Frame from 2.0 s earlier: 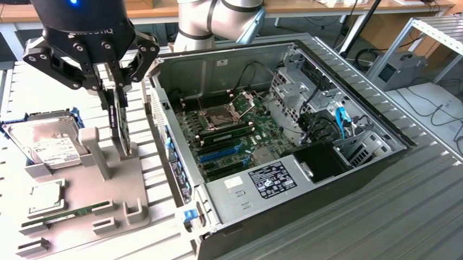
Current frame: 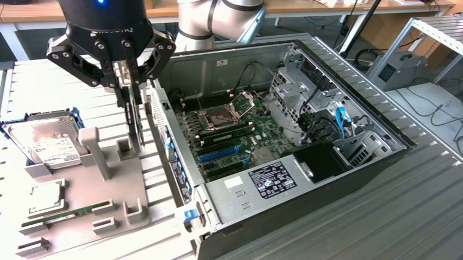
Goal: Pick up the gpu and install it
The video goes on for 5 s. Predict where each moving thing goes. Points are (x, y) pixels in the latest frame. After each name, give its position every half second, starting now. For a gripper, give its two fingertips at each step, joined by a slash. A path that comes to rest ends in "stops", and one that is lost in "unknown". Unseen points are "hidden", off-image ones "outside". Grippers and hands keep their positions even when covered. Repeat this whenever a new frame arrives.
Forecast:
graphics card: (132, 113) (133, 112) (136, 111) (139, 111) (142, 110) (144, 109) (146, 109) (149, 108) (152, 108) (154, 107) (156, 106)
black two-finger gripper: (122, 106)/(138, 103) (124, 106)/(140, 103) (126, 106)/(142, 103) (129, 105)/(145, 102) (133, 105)/(148, 102) (135, 104)/(150, 101) (137, 103)/(153, 101) (140, 103)/(155, 100) (143, 103)/(158, 100) (145, 102)/(160, 99) (147, 102)/(162, 99)

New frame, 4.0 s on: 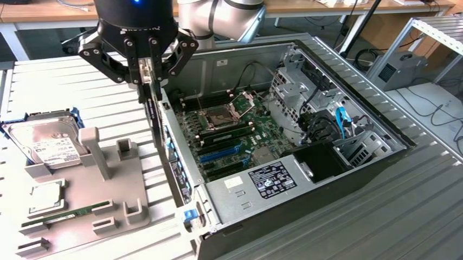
graphics card: (152, 108) (154, 107) (156, 106) (158, 105) (160, 105) (163, 104) (165, 104) (168, 103) (171, 103) (173, 102) (176, 102)
black two-finger gripper: (143, 103)/(158, 100) (145, 102)/(160, 99) (147, 102)/(162, 99) (149, 102)/(164, 99) (152, 101)/(166, 98) (154, 100)/(169, 97) (157, 100)/(171, 97) (159, 99)/(174, 96) (162, 99)/(176, 96) (164, 98)/(179, 95) (167, 98)/(181, 95)

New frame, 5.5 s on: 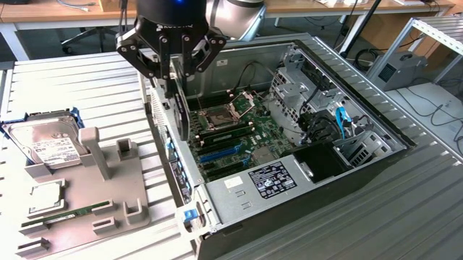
graphics card: (178, 101) (180, 101) (183, 100) (185, 100) (187, 100) (189, 99) (192, 99) (194, 99) (196, 99) stops
black two-finger gripper: (169, 97)/(184, 95) (172, 97)/(186, 94) (174, 97)/(188, 94) (176, 96)/(190, 93) (178, 96)/(192, 93) (181, 95)/(194, 93) (183, 95)/(197, 92) (185, 94)/(199, 92) (187, 94)/(201, 91) stops

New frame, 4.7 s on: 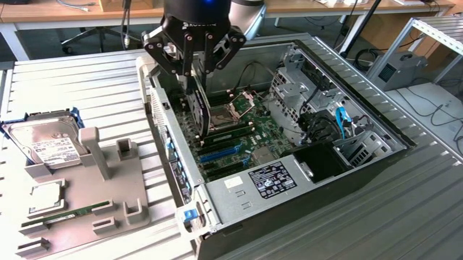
graphics card: (198, 98) (199, 98) (200, 98) (203, 98) (205, 97) (206, 97) (208, 96) (209, 96) (211, 96) (213, 96) (215, 96)
black two-finger gripper: (189, 94)/(203, 91) (190, 93)/(204, 91) (192, 93)/(205, 90) (193, 93)/(207, 90) (195, 92)/(209, 90) (197, 92)/(211, 90) (198, 92)/(212, 90) (200, 92)/(214, 89) (202, 92)/(215, 89) (203, 92)/(216, 89) (205, 92)/(218, 89)

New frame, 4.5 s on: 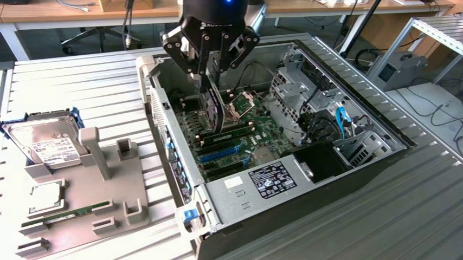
graphics card: (213, 96) (215, 96) (217, 96) (219, 97) (221, 98) (224, 99) (227, 100) (231, 101) (235, 102) (241, 100) (244, 100)
black two-finger gripper: (203, 92)/(216, 89) (205, 92)/(218, 89) (208, 92)/(221, 89) (210, 93)/(223, 90) (212, 94)/(225, 91) (215, 96)/(227, 93) (219, 97)/(231, 94) (223, 98)/(235, 95) (227, 99)/(239, 96) (233, 99)/(245, 96) (237, 99)/(248, 96)

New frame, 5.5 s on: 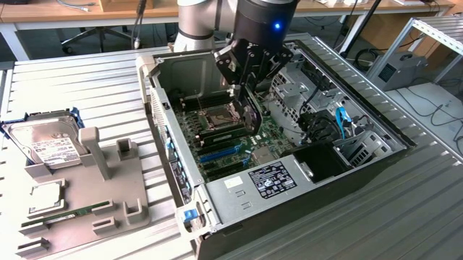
graphics card: (247, 100) (250, 101) (252, 103) (254, 104) (255, 105) (257, 106) (260, 107) stops
black two-finger gripper: (239, 99)/(250, 96) (243, 100)/(253, 97) (246, 102)/(256, 99) (248, 104)/(258, 101) (250, 105)/(259, 102) (253, 106)/(262, 103) (256, 107)/(265, 103) (260, 108)/(268, 104) stops

